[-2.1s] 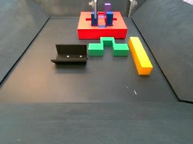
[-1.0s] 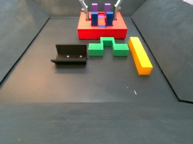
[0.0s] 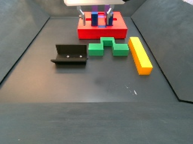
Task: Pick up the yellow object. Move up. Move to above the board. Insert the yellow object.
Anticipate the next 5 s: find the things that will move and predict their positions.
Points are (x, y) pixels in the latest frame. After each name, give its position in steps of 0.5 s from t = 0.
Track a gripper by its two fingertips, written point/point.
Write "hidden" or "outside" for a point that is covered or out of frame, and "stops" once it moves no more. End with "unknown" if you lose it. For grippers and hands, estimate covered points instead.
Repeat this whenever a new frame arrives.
gripper: (84, 24)/(106, 23) (87, 26)/(108, 25) (101, 26)/(124, 25) (114, 34)/(138, 33) (122, 39)/(146, 39) (124, 43)/(147, 43) (127, 46)/(149, 45) (130, 48)/(152, 47) (129, 50)/(150, 50) (131, 53)/(152, 52) (133, 53)/(154, 53)

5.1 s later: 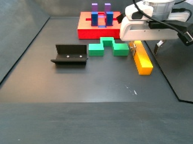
long yellow block: (141, 56) (143, 56) (146, 55) (146, 55) (147, 54) (147, 49) (157, 24) (168, 1) hidden hidden hidden
gripper: (133, 53)/(154, 53) (132, 55)/(153, 54) (138, 54)/(148, 54) (139, 53)/(148, 53) (140, 53)/(150, 52) (140, 48)/(149, 47) (147, 21)/(158, 20) outside outside outside outside

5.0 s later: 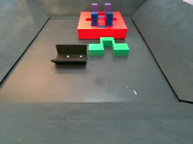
long yellow block: hidden hidden hidden hidden hidden (97, 0) (98, 0) (100, 2) (102, 4) (102, 5) (102, 5)
gripper: outside outside outside outside outside outside outside outside (98, 3)/(105, 3) (99, 5)/(106, 5) (97, 5)/(104, 5)

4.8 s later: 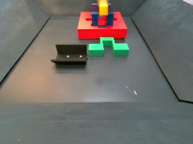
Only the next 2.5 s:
long yellow block: (103, 5) (102, 6) (103, 10) (102, 13) (102, 17) (102, 17)
gripper: (98, 5)/(106, 5) (97, 5)/(104, 5) (98, 10)/(105, 10) (98, 13)/(105, 13) (98, 17)/(104, 16) (97, 17)/(104, 17)

